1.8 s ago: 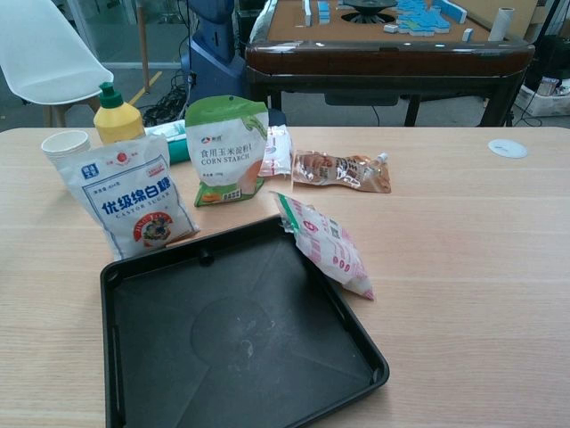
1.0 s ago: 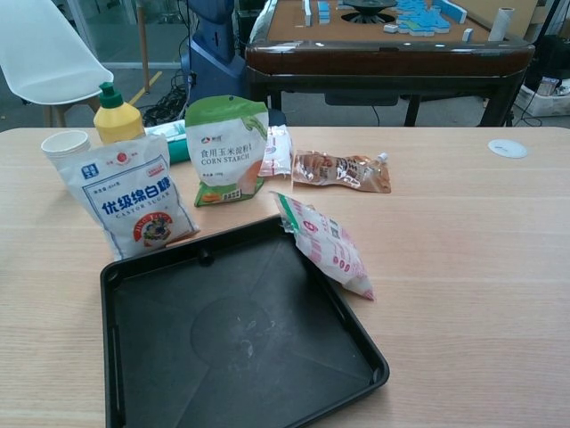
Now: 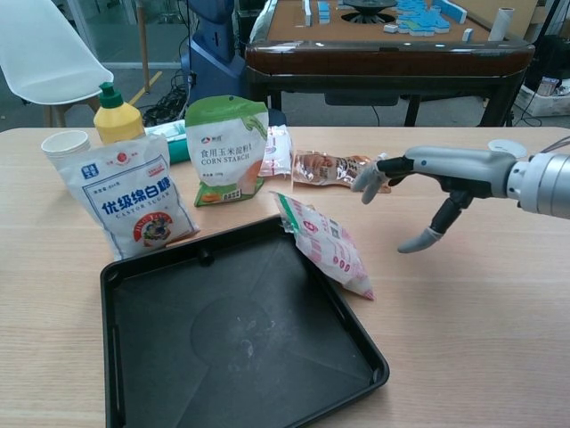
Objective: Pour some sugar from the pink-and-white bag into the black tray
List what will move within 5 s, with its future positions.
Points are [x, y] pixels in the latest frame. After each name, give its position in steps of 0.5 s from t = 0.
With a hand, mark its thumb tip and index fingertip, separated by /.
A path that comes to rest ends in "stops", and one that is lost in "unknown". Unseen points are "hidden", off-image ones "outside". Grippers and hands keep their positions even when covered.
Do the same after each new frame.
pink-and-white sugar bag: [327, 244] [327, 244] [327, 244] [325, 245] [325, 243] [345, 237] [349, 236] [347, 239] [343, 242] stops
five-fingered robot hand: [400, 250]/[365, 202] [379, 260]/[343, 216] [362, 268]/[318, 220] [344, 275]/[294, 212] [327, 281]/[290, 214] [329, 246]/[326, 190] [337, 236]/[343, 185] [333, 237]/[336, 184] [342, 241]/[338, 167] [378, 254]/[350, 171] [384, 269]/[344, 192]

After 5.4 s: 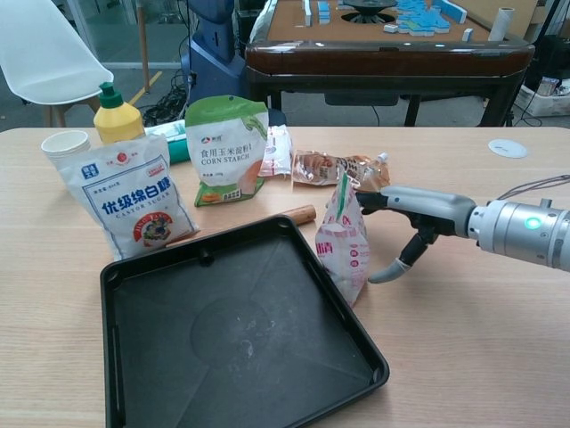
pink-and-white sugar bag: [343, 243] [346, 242] [349, 241] [352, 217] [344, 202] [327, 203] [319, 207] [317, 209] [340, 203] [384, 211] [374, 244]
five-fingered robot hand: [370, 280]/[333, 208] [361, 278]/[333, 212] [361, 273]/[348, 216] [368, 250]/[350, 197] [367, 232]/[336, 185] [359, 218]/[314, 186] [351, 213]/[305, 188] [346, 222]/[306, 189] [354, 237]/[337, 183] [390, 247]/[389, 190] [381, 278]/[378, 224]

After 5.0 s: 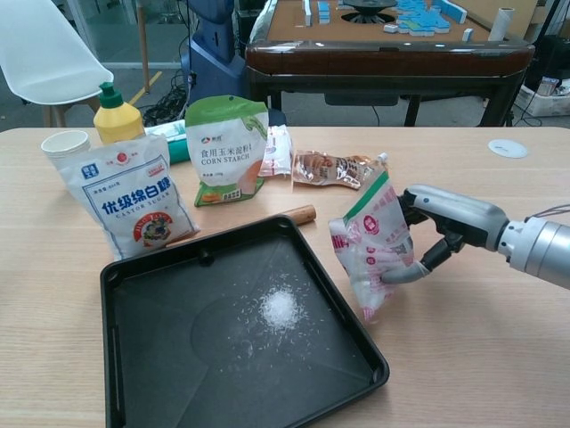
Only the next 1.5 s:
pink-and-white sugar bag: [374, 244] [348, 255] stops
five-fingered robot hand: [381, 278]/[378, 224] [373, 282]/[346, 223] [387, 266]/[352, 204] [479, 222]/[451, 153]

